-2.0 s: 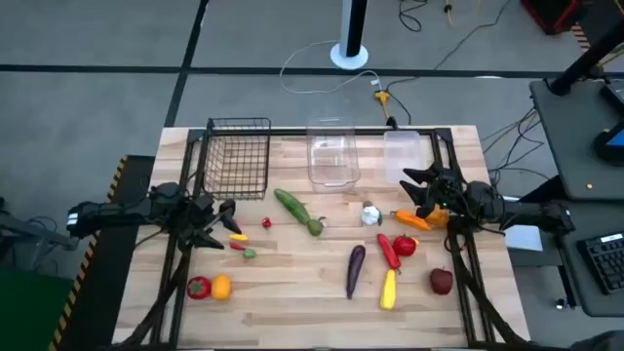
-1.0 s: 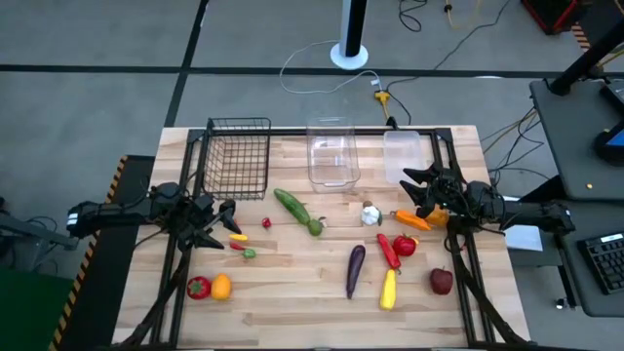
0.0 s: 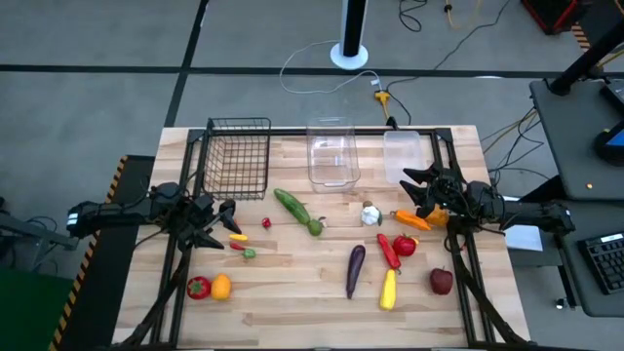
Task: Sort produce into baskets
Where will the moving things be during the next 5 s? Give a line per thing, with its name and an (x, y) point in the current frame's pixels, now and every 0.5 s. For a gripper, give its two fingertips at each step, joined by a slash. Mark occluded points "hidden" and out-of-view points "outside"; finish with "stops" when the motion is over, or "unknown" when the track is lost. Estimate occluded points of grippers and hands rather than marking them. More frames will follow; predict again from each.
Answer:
robot's left gripper: (240, 235)/(225, 248) (242, 231)/(227, 245) (231, 160)/(225, 159) (250, 179)/(248, 187) (264, 221)/(267, 236) (266, 231)/(271, 249) (283, 237)/(288, 257) (291, 230)/(292, 251) (297, 216)/(297, 235) (300, 209)/(298, 228) (300, 208)/(297, 226)

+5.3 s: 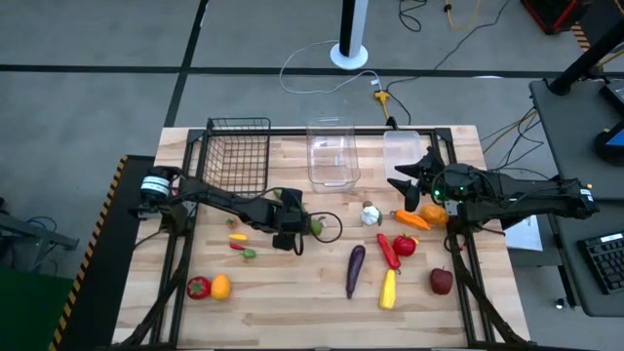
green cucumber: (292, 206) (291, 206) (290, 207) (290, 209) (292, 212) (293, 212) (309, 182) (325, 153) (326, 143) (326, 153) (324, 160)
robot's left gripper: (300, 207)/(297, 225) (300, 205)/(296, 223) (300, 209)/(297, 221) (301, 209)/(298, 222) (300, 211)/(297, 224) (302, 215)/(300, 223) (314, 209)/(313, 218) (330, 135)/(336, 143) (330, 128)/(337, 134) (332, 133)/(340, 140) (331, 133)/(342, 144)

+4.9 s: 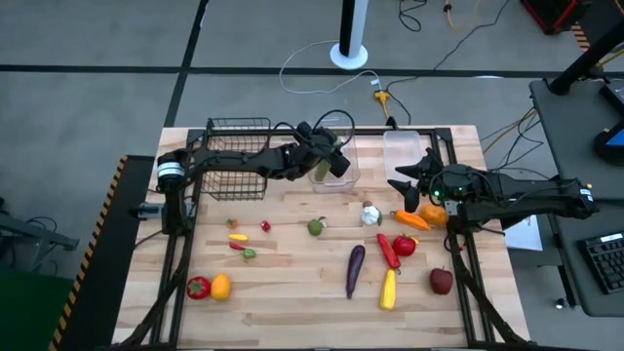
robot's left gripper: (331, 133)/(341, 142) (332, 167)/(340, 184) (286, 211)/(294, 229) (277, 244)/(281, 264) (274, 242)/(280, 260) (278, 230)/(286, 246) (262, 252)/(265, 270) (266, 238)/(271, 255) (267, 231)/(273, 248) (266, 227)/(273, 243) (261, 223)/(268, 239)
robot's right gripper: (388, 181)/(394, 171) (384, 191)/(388, 181) (363, 211)/(366, 199) (350, 232)/(353, 218) (347, 256)/(350, 241) (335, 258)/(340, 243) (347, 254)/(352, 239) (369, 262)/(366, 246) (363, 257)/(359, 242) (366, 235)/(368, 218) (364, 222)/(366, 206)

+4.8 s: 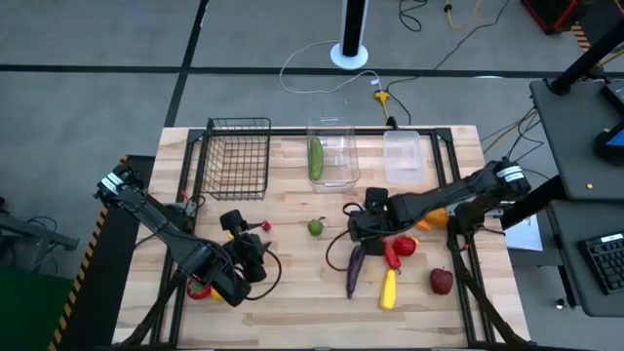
white garlic bulb: hidden hidden hidden (351, 215) (346, 200) (338, 173) (331, 175) stops
robot's left gripper: (263, 224)/(270, 241) (261, 220)/(267, 235) (261, 217)/(268, 233) (261, 218)/(268, 233) (262, 229)/(269, 244) (258, 241)/(264, 257) (260, 242)/(265, 258) (261, 243)/(261, 259) (267, 223)/(264, 237) stops
robot's right gripper: (365, 230)/(366, 212) (366, 219)/(368, 205) (365, 217)/(366, 211) (354, 215)/(354, 214) (331, 177)/(331, 177) (337, 152)/(337, 152) (334, 155)/(338, 149) (333, 181)/(337, 172) (335, 191)/(338, 181) stops

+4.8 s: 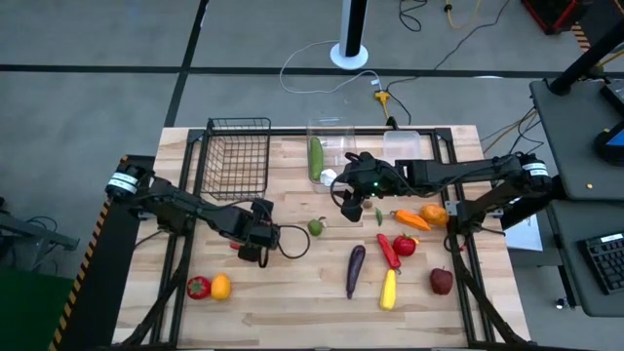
miniature red pepper: hidden hidden hidden hidden (293, 230) (300, 233) (303, 230) (304, 224) stops
robot's left gripper: (269, 223)/(265, 236) (269, 222)/(265, 235) (268, 228)/(267, 233) (281, 232)/(280, 236) (296, 231)/(296, 235) (303, 233)/(303, 237) (305, 224)/(306, 228) (306, 221)/(307, 225) stops
robot's right gripper: (334, 192)/(338, 182) (334, 192)/(338, 182) (334, 193)/(338, 183) (337, 211)/(340, 200) (332, 235)/(333, 223) (317, 246)/(319, 233) (309, 243)/(312, 225) (307, 234)/(311, 217) (306, 231)/(310, 215) stops

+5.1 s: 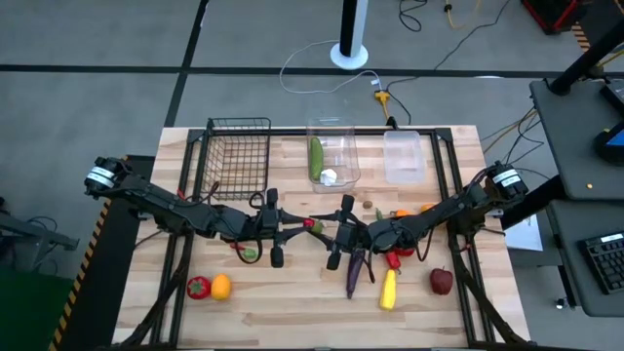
miniature red pepper: (308, 223) (308, 223) (308, 223) (317, 206) hidden hidden hidden (397, 163) stops
robot's left gripper: (310, 222)/(311, 226) (310, 219)/(310, 225) (310, 220)/(311, 230) (302, 209)/(305, 227) (296, 207)/(300, 224) (292, 206)/(297, 221) (291, 200)/(297, 215) (291, 200)/(297, 215) (294, 209)/(299, 225) (292, 212)/(296, 227) (291, 216)/(294, 232)
robot's right gripper: (307, 228)/(310, 217) (308, 226)/(309, 219) (308, 225)/(309, 220) (317, 210)/(319, 206) (359, 155)/(362, 153) (396, 151)/(400, 149) (398, 157)/(403, 155) (395, 157)/(403, 153) (383, 155)/(391, 151) (369, 195)/(373, 186) (366, 222)/(371, 214)

